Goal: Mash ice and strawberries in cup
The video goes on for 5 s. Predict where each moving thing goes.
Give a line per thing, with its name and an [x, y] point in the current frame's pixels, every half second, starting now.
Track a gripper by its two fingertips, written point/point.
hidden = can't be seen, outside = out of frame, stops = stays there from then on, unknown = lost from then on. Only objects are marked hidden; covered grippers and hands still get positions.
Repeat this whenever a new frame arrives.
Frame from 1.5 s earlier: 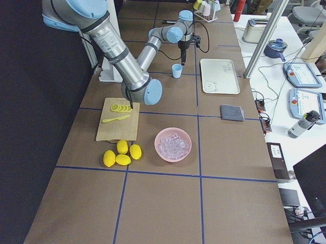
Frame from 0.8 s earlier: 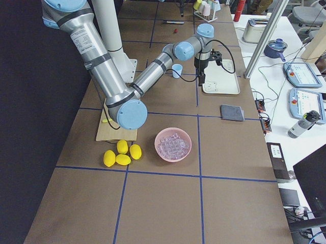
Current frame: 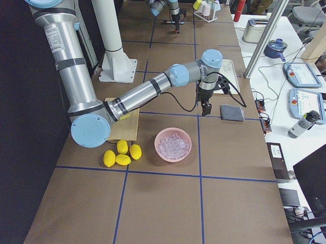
red strawberry: [176, 31] [176, 31] [176, 31] [176, 31] [176, 31] [175, 31] [176, 30] [178, 30] [181, 36] [180, 48] [179, 53]
robot's left gripper: [178, 29]/[178, 33] [177, 29]/[177, 34] [175, 28]/[175, 32] [175, 28]/[174, 33] [175, 29]/[175, 33] [175, 31]/[175, 33] [175, 30]/[175, 32] [177, 29]/[177, 31] [181, 35]/[181, 37] [178, 48]/[179, 50] [175, 57]/[176, 59]
robot's right gripper: [199, 101]/[204, 115] [199, 102]/[204, 115] [199, 102]/[204, 115] [199, 102]/[204, 115] [199, 101]/[204, 115] [199, 101]/[203, 115] [198, 102]/[203, 116] [194, 112]/[199, 127] [185, 132]/[190, 148] [177, 146]/[180, 164] [175, 147]/[178, 165]

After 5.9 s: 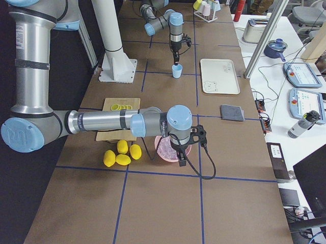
robot's left gripper: [174, 63]/[175, 65] [174, 62]/[175, 66] [175, 58]/[176, 64] [180, 40]/[179, 46] [179, 21]/[178, 27] [178, 10]/[177, 16] [179, 13]/[178, 17] [179, 15]/[178, 19] [180, 16]/[181, 21] [179, 19]/[180, 24] [178, 20]/[179, 25]

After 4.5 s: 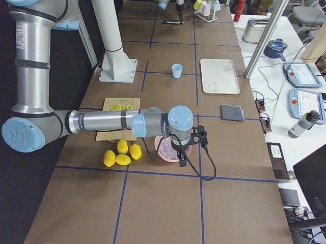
metal muddler with black tip: [174, 22] [174, 22] [174, 22] [174, 22] [174, 22] [174, 22] [174, 21] [181, 21] [190, 27] [192, 30] [190, 32]
robot's left gripper: [180, 19]/[180, 24] [178, 20]/[179, 25] [177, 20]/[178, 25] [177, 21]/[178, 25] [177, 21]/[177, 26] [177, 24]/[177, 26] [177, 23]/[177, 25] [186, 20]/[186, 21] [198, 24]/[197, 26] [199, 29]/[198, 30] [198, 24]/[196, 25]
robot's right gripper: [178, 145]/[182, 162] [179, 145]/[182, 162] [179, 144]/[182, 162] [179, 144]/[182, 162] [179, 144]/[183, 162] [180, 144]/[183, 162] [180, 143]/[184, 161] [180, 142]/[184, 159] [181, 140]/[184, 157] stops

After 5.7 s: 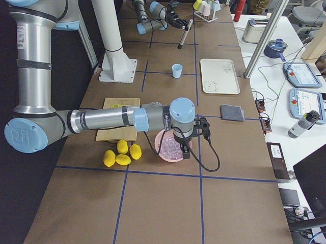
metal muddler with black tip: [185, 34] [185, 42] [185, 50] [184, 53] [183, 55] [182, 57] [180, 59] [181, 54] [184, 45] [190, 40] [196, 35]
robot's left gripper: [190, 28]/[187, 29] [191, 38]/[189, 39] [189, 45]/[186, 46] [187, 47]/[185, 48] [187, 49]/[185, 50] [186, 52]/[183, 53] [184, 54]/[182, 55] [184, 51]/[182, 52] [187, 39]/[184, 40] [196, 29]/[193, 29] [203, 31]/[201, 32]

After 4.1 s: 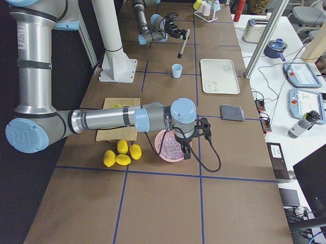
metal muddler with black tip: [184, 44] [190, 39] [196, 34] [192, 27] [188, 20] [182, 18] [179, 17] [178, 19] [177, 20] stops
robot's left gripper: [188, 37]/[185, 38] [197, 29]/[195, 29] [202, 32]/[201, 32] [196, 33]/[197, 33] [192, 20]/[193, 21] [185, 18]/[185, 19] [183, 18]/[183, 19] [182, 21]/[181, 22] [180, 21]/[180, 23] [179, 21]/[179, 23] [179, 18]/[179, 23]
robot's right gripper: [182, 138]/[186, 155] [182, 138]/[185, 156] [182, 137]/[186, 154] [181, 136]/[185, 153] [181, 132]/[185, 150] stops

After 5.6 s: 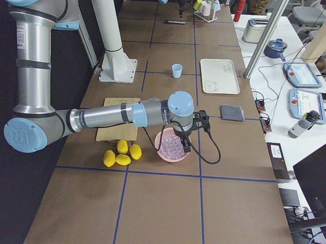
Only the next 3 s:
robot's left gripper: [181, 12]/[180, 18] outside/[181, 3] outside outside stops
robot's right gripper: [181, 131]/[186, 148] [181, 134]/[185, 152] [181, 139]/[184, 157] [180, 144]/[182, 162] [179, 148]/[181, 167] stops

